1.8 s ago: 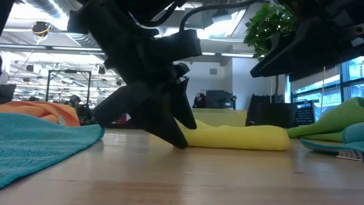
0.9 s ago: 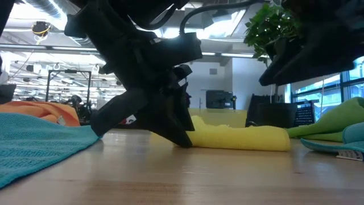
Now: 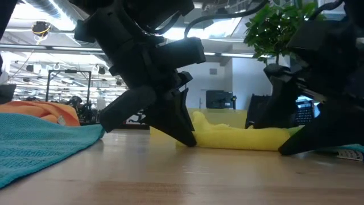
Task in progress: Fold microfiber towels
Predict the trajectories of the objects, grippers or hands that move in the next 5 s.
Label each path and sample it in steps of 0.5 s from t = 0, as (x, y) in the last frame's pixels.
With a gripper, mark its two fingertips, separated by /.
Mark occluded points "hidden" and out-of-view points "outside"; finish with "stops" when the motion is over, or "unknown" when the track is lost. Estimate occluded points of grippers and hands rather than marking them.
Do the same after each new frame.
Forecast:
yellow microfiber towel: (234, 137) (234, 137) (234, 137) (226, 137) (229, 118) (226, 115) (221, 118) (215, 121) (208, 126) (202, 131) (196, 130)
robot's left gripper: (193, 145)/(193, 145) (193, 145)/(192, 145) (192, 145)/(192, 145) (188, 146)/(188, 146) (170, 101)/(170, 101) (177, 102)/(177, 102) (183, 44)/(183, 44) (182, 68)/(182, 68) (136, 6)/(136, 6) (148, 112)/(148, 112) (140, 121)/(140, 121)
robot's right gripper: (284, 156)/(260, 134) (280, 153)/(264, 135) (280, 154)/(267, 139) (273, 145)/(271, 144) (312, 121)/(309, 121) (292, 101)/(290, 102) (287, 65)/(285, 66) (255, 106)/(254, 106) (277, 56)/(275, 57) (240, 115)/(240, 115) (229, 113)/(227, 115)

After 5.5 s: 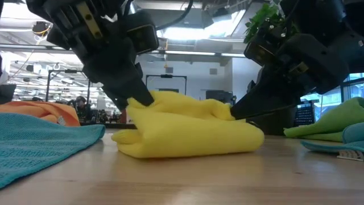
robot's left gripper: (150, 103)/(149, 103) (143, 107)/(140, 100) (157, 71)/(154, 63) (157, 128)/(156, 128) (163, 99)/(162, 96) (165, 65)/(165, 61) (195, 30)/(197, 24) (197, 33)/(199, 26) (195, 39)/(197, 33) (183, 78)/(183, 72) (178, 127)/(180, 125)
robot's right gripper: (229, 111)/(227, 114) (232, 100)/(229, 102) (229, 67)/(224, 72) (216, 129)/(214, 129) (208, 99)/(207, 101) (229, 57)/(217, 64) (226, 58)/(212, 64) (236, 58)/(218, 65) (218, 86)/(200, 82) (221, 101)/(201, 93) (210, 135)/(196, 115)

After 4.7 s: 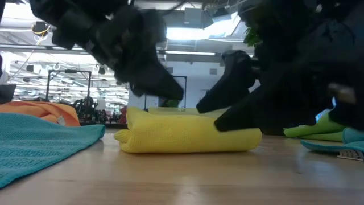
yellow microfiber towel: (188, 133) (185, 131) (182, 130) (180, 128) (180, 128) (181, 128) (182, 128) (183, 122) (184, 93) (192, 83) (195, 100)
robot's left gripper: (182, 100)/(182, 96) (174, 138)/(176, 137) (173, 141)/(175, 139) (172, 141)/(175, 140) (175, 139)/(177, 137) (184, 87)/(185, 82) (184, 76)/(185, 71) (187, 53)/(187, 46) (175, 1)/outside (165, 3)/outside (166, 7)/outside
robot's right gripper: (214, 121)/(197, 105) (214, 142)/(200, 120) (207, 145)/(198, 122) (204, 146)/(198, 131) (202, 141)/(201, 139) (201, 139)/(201, 137) (201, 138)/(200, 137) (200, 133)/(200, 132) (190, 87)/(190, 87) (202, 73)/(202, 73) (203, 88)/(203, 87)

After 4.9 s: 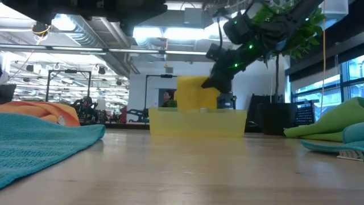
yellow microfiber towel: (196, 95) (192, 118) (192, 123) (195, 124) (198, 125) stops
robot's left gripper: (166, 7)/outside (166, 7)/(165, 0) (166, 10)/(164, 3) (165, 13)/(164, 6) (167, 21)/(166, 15) (170, 27)/(169, 22) (170, 28)/(169, 22) (169, 31)/(168, 26) (168, 29)/(168, 23) (169, 28)/(170, 22) (170, 20)/(170, 13)
robot's right gripper: (203, 85)/(203, 84) (201, 111)/(201, 111) (202, 129)/(202, 127) (202, 119)/(201, 118) (205, 126)/(204, 124) (205, 121)/(203, 120) (210, 121)/(205, 119) (214, 85)/(207, 84) (232, 43)/(220, 49) (227, 64)/(219, 67) (220, 56)/(213, 60)

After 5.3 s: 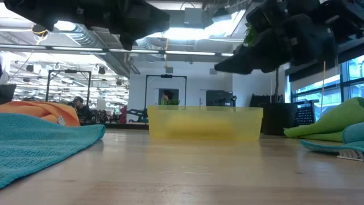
yellow microfiber towel: (200, 127) (200, 127) (199, 127) (197, 127) (197, 127) (195, 127) (192, 126) stops
translucent yellow plastic bin: (205, 122) (205, 122) (203, 122) (201, 122) (201, 122) (199, 123) (196, 123) stops
robot's left gripper: (168, 25)/(169, 18) (168, 27)/(168, 20) (168, 28)/(168, 22) (168, 29)/(169, 22) (167, 31)/(168, 24) (167, 37)/(167, 31) (166, 32)/(166, 26) (166, 18)/(167, 11) (131, 49)/(130, 44) (93, 93)/(92, 89) (98, 111)/(95, 108)
robot's right gripper: (226, 61)/(217, 66) (219, 100)/(213, 100) (211, 112)/(212, 110) (196, 97)/(199, 99) (180, 98)/(183, 101) (168, 118)/(175, 117) (146, 85)/(148, 91) (167, 89)/(166, 91) (215, 76)/(213, 79) (233, 59)/(231, 62) (233, 73)/(231, 75)

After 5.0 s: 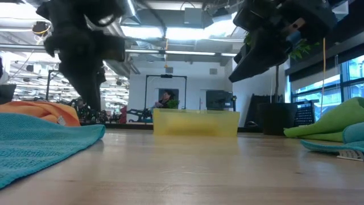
teal microfiber towel: (35, 142) (35, 142) (35, 142) (37, 141) (59, 138) (98, 138) (108, 134) (125, 128) (131, 126) stops
robot's left gripper: (97, 112)/(94, 110) (102, 131)/(99, 128) (96, 139)/(93, 137) (85, 138)/(84, 138) (131, 87)/(131, 87) (149, 66)/(149, 66) (156, 62)/(156, 62) (164, 46)/(164, 46) (159, 51)/(159, 51) (152, 55)/(152, 55) (153, 53)/(153, 53)
robot's right gripper: (233, 73)/(232, 75) (234, 74)/(232, 75) (233, 73)/(231, 75) (234, 73)/(231, 75) (223, 61)/(221, 63) (206, 90)/(203, 100) (183, 110)/(181, 128) (185, 112)/(179, 137) (220, 138)/(209, 154) (254, 144)/(247, 150) (255, 128)/(254, 128)

